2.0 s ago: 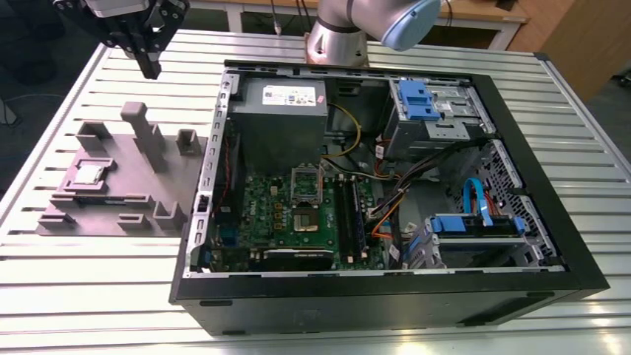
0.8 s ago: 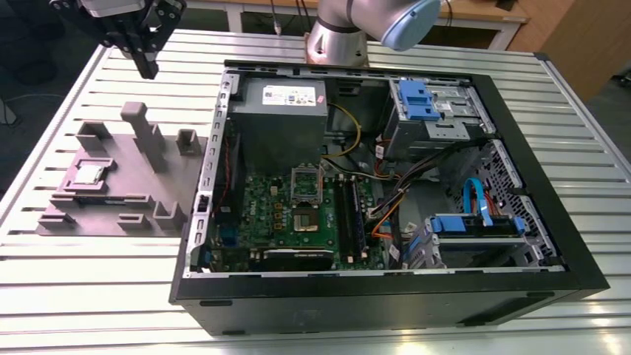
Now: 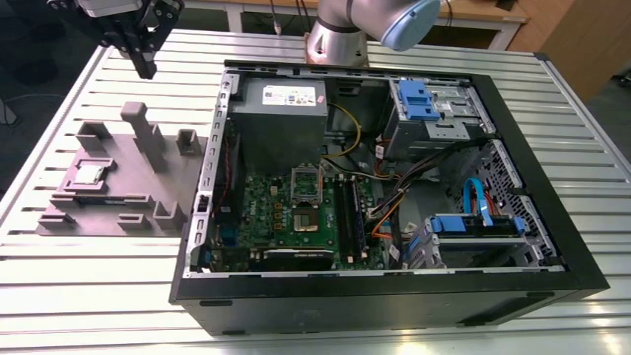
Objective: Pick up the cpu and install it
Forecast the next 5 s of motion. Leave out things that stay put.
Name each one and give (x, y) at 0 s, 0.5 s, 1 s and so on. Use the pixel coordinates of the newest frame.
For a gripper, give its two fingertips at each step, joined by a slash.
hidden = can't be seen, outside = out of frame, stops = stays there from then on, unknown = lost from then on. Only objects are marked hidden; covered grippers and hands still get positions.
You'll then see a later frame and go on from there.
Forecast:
gripper: (149, 78)/(149, 78) (147, 78)/(147, 78) (144, 78)/(144, 78) (141, 78)/(140, 78) (139, 78)/(139, 78) (138, 78)/(138, 78) (136, 78)/(136, 78) (133, 78)/(132, 78) (127, 78)/(127, 78) (121, 79)/(121, 79) (114, 79)/(114, 79)

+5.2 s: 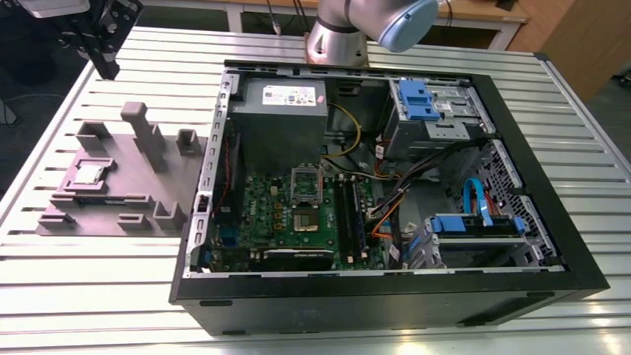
gripper: (111, 79)/(111, 79) (106, 79)/(106, 79) (101, 79)/(100, 79) (96, 79)/(96, 79) (90, 79)/(90, 79) (83, 79)/(83, 79) (80, 79)/(79, 79) (79, 79)/(79, 79) (79, 79)/(79, 79) (78, 79)/(78, 79) (69, 79)/(69, 79)

